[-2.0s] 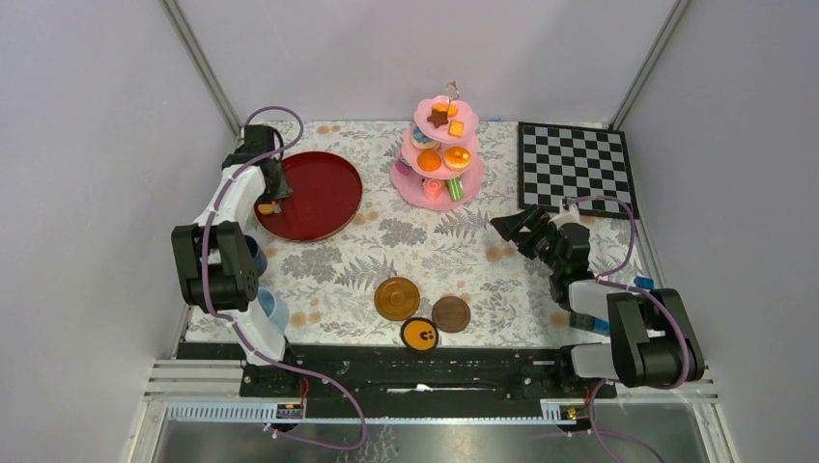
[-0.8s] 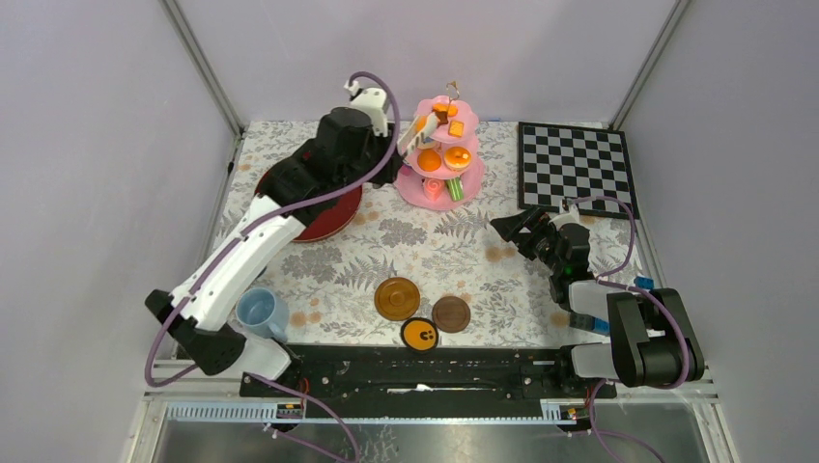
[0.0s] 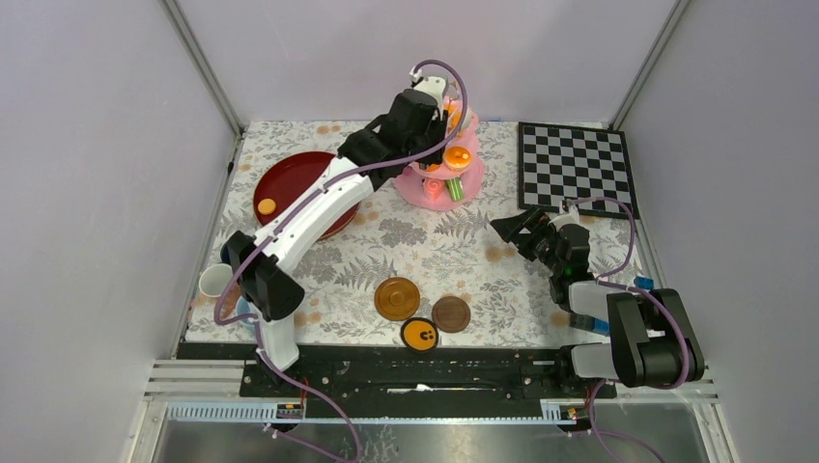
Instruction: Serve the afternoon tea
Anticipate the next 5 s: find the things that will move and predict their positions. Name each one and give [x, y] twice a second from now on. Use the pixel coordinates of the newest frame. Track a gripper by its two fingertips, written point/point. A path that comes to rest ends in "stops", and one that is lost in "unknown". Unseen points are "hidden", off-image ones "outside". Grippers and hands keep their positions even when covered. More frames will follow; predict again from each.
white-tipped serving tongs: [448, 130] [452, 127] [452, 127] [427, 133] [329, 160] [267, 189] [269, 202] [273, 212] [278, 215] [282, 218] [285, 221]
robot's left gripper: [434, 145]/[443, 147] [433, 139]/[443, 141] [431, 141]/[442, 144] [432, 139]/[445, 142] [381, 145]/[395, 148] [254, 216]/[266, 211] [260, 215]/[272, 209] [261, 221]/[274, 212] [268, 224]/[279, 217] [269, 235]/[292, 224] [271, 245]/[290, 238]

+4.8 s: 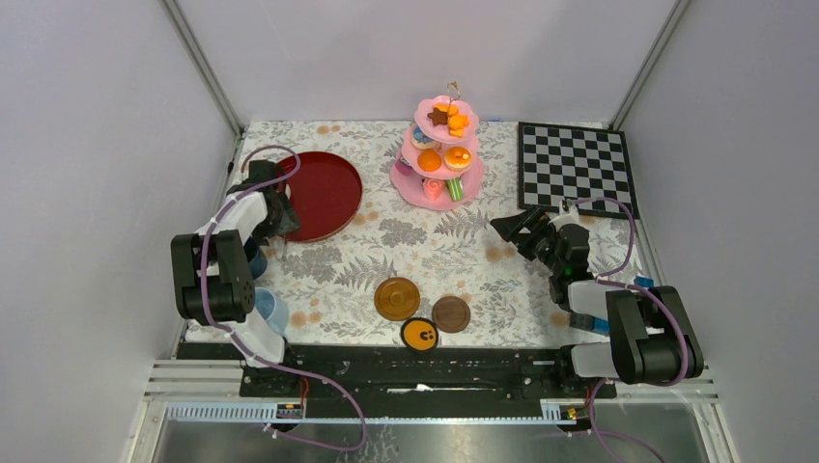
white-tipped serving tongs: [285, 220] [284, 223] [278, 216] [285, 199] [360, 143] [403, 134] [428, 142] [431, 143] [432, 143] [381, 203] [330, 263]
round orange biscuit: hidden hidden hidden hidden [385, 97] [409, 108] [434, 121] [437, 126] stops
robot's left gripper: [270, 243]/[291, 234] [275, 242]/[286, 238] [275, 238]/[285, 234] [278, 220]/[288, 217] [350, 159]/[361, 158] [405, 163]/[416, 164] [411, 166]/[422, 167] [411, 167]/[424, 168] [411, 165]/[425, 166] [364, 154]/[379, 154] [331, 188]/[352, 188]

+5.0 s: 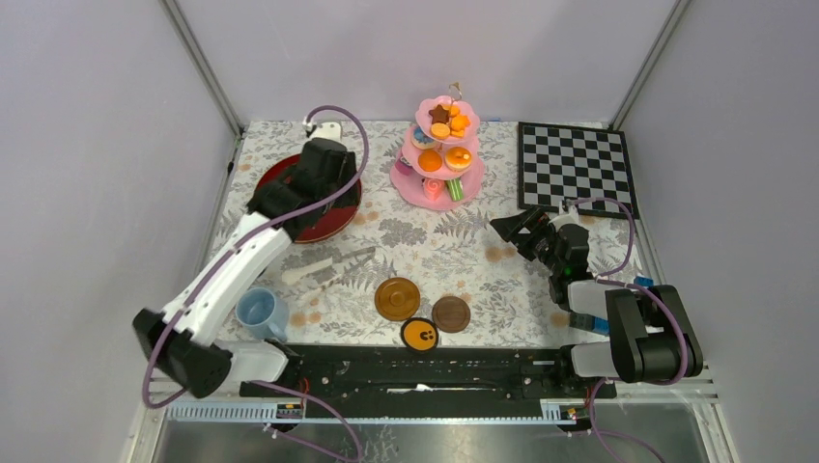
white-tipped serving tongs: [326, 267] [326, 267] hidden hidden [322, 267] [315, 220] [314, 206] stops
light brown wooden saucer: [397, 298] [397, 298] [397, 298] [397, 298] [397, 298] [397, 298] [397, 298] [397, 299] [398, 291] [409, 259] [409, 237]
robot's left gripper: [332, 191]/[355, 190] [351, 256]/[373, 254] [343, 261]/[359, 243] [335, 263]/[339, 248] [340, 263]/[340, 263] [314, 227]/[314, 227] [310, 228]/[316, 225] [304, 203]/[336, 193] [333, 198]/[363, 192] [334, 199]/[364, 193] [313, 203]/[346, 195]
robot's right gripper: [492, 220]/[509, 233] [492, 220]/[509, 234] [492, 220]/[509, 234] [492, 220]/[509, 234] [492, 220]/[509, 234] [484, 219]/[503, 231] [448, 249]/[476, 249] [403, 292]/[433, 279] [402, 294]/[427, 285] [417, 252]/[440, 248] [408, 226]/[438, 220]

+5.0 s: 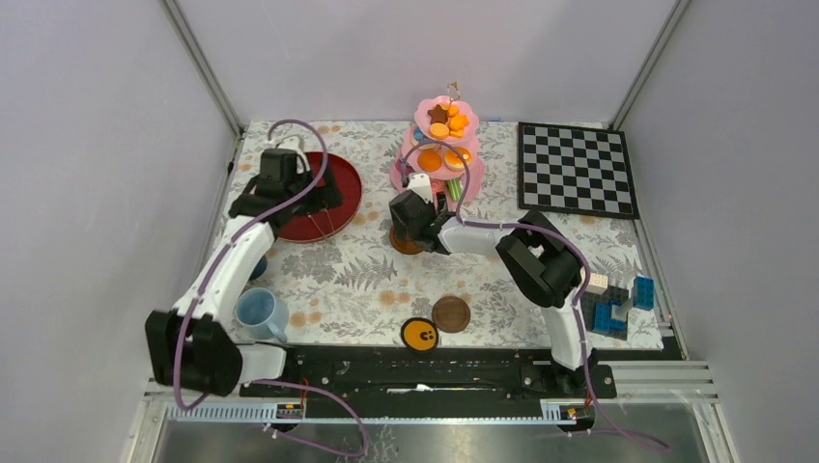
dark brown wooden coaster: [450, 313] [450, 313] [450, 313] [450, 313] [450, 313] [450, 313] [450, 313] [450, 313] [450, 313] [449, 303] [448, 273]
light blue mug: [262, 313] [262, 313] [296, 294] [329, 275] [364, 254] [401, 230] [405, 228] stops
robot's left gripper: [307, 205]/[340, 196] [256, 291]/[282, 263] [273, 306]/[279, 297] [295, 300]/[295, 300] [414, 237]/[414, 237] [420, 223]/[420, 223] [428, 224]/[428, 224] [419, 221]/[434, 224] [390, 186]/[425, 194] [317, 211]/[358, 221] [279, 219]/[323, 226]
robot's right gripper: [406, 226]/[437, 220] [403, 227]/[436, 218] [421, 250]/[453, 240] [430, 248]/[463, 239] [459, 247]/[494, 241] [482, 252]/[519, 251] [481, 255]/[518, 254] [472, 270]/[507, 265] [456, 307]/[482, 303] [445, 298]/[456, 296] [456, 264]/[468, 264]

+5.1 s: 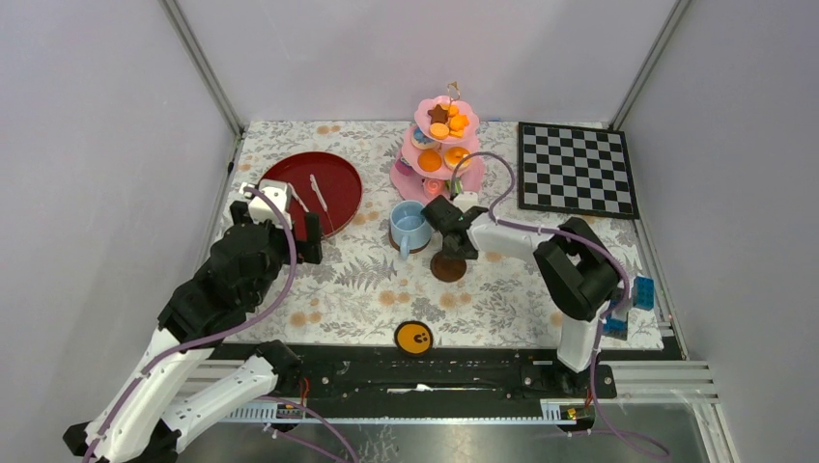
dark brown wooden coaster: [448, 265] [453, 245] [449, 235] stops
dark blue mug: hidden hidden hidden hidden hidden [244, 257] [244, 257] [244, 257] [254, 247] [294, 208] [397, 207]
robot's left gripper: [276, 219]/[321, 226] [279, 220]/[323, 227] [291, 220]/[334, 226] [265, 223]/[301, 205] [237, 242]/[261, 215] [210, 253]/[230, 228] [231, 243]/[247, 226] [259, 249]/[263, 244] [260, 240]/[261, 239] [301, 191]/[302, 190] [415, 208]/[417, 209]
robot's right gripper: [456, 253]/[469, 254] [459, 226]/[472, 228] [458, 231]/[484, 232] [465, 242]/[500, 241] [469, 261]/[503, 258] [466, 265]/[499, 261] [466, 267]/[499, 263] [466, 267]/[499, 263] [466, 267]/[499, 263] [466, 266]/[499, 262] [469, 250]/[502, 244]

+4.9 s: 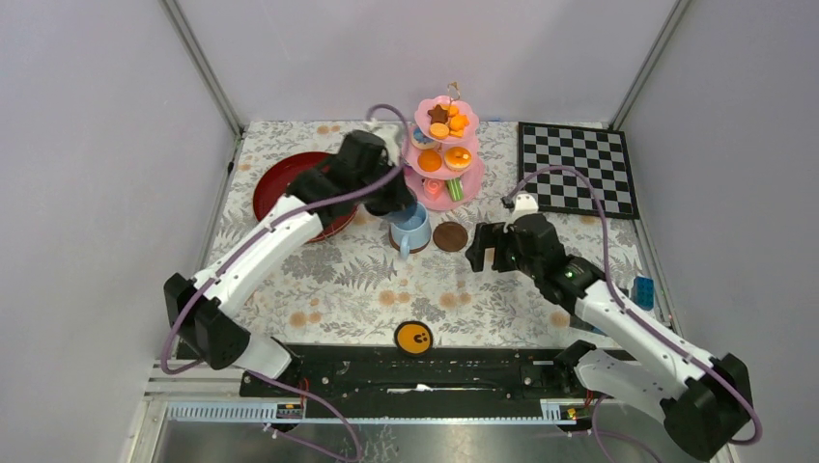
dark blue mug: [397, 203] [398, 229] [402, 256] [396, 310] [393, 319] [393, 321] [391, 323] [395, 319] [411, 304] [448, 260] [462, 222]
robot's left gripper: [409, 200]/[410, 200] [403, 262]/[404, 264] [411, 283]/[411, 285] [388, 335]/[388, 336] [387, 336]/[386, 337] [387, 338]/[386, 339] [385, 339]/[384, 341] [382, 339]/[379, 343] [409, 304]/[394, 343] [386, 231]/[407, 273] [368, 206]/[402, 231]
robot's right gripper: [467, 253]/[500, 248] [465, 243]/[497, 233] [462, 259]/[488, 238] [454, 301]/[450, 264] [436, 320]/[420, 288] [423, 319]/[407, 291] [416, 316]/[406, 298] [411, 313]/[408, 307] [433, 314]/[432, 308] [465, 273]/[469, 270] [470, 236]/[475, 236]

